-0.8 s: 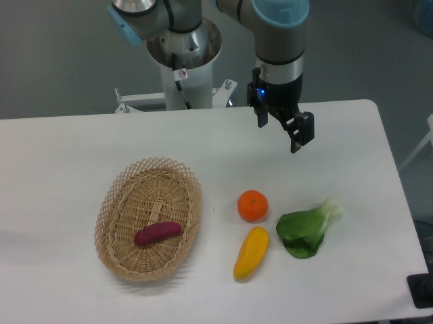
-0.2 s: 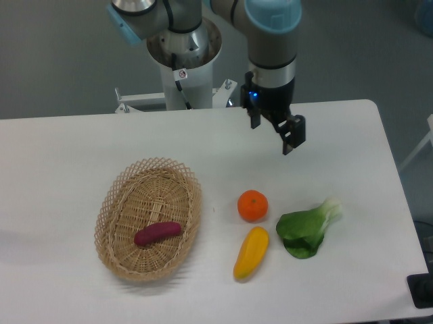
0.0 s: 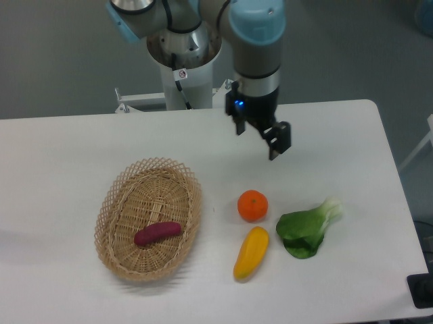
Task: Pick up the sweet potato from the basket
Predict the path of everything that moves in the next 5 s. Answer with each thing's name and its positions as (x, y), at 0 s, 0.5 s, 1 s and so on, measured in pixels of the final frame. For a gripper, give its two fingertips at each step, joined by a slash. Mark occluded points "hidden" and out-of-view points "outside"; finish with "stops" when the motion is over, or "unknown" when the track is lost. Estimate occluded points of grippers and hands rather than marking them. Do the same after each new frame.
purple sweet potato: (158, 233) (158, 233) (158, 233) (158, 233) (158, 233) (158, 233) (157, 230) (157, 231) (179, 230) (231, 215) (278, 190)
gripper: (272, 156)/(241, 133) (231, 191)/(194, 177) (195, 222)/(164, 202) (173, 240)/(146, 217) (159, 242)/(135, 217) (157, 246)/(133, 222) (151, 242)/(139, 229) (149, 242)/(138, 231) (160, 247)/(148, 236) (232, 228)/(217, 220) (286, 196)/(272, 188)

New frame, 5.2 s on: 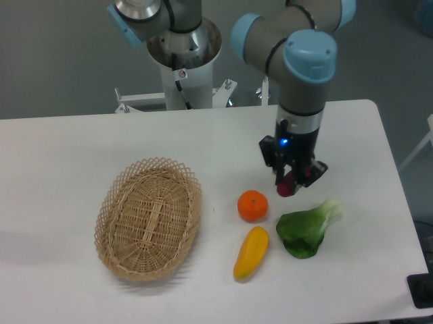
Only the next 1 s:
purple sweet potato: (293, 181) (311, 171) (320, 167)
gripper: (297, 190)/(282, 182) (311, 181)/(297, 172) (321, 176)/(306, 168)

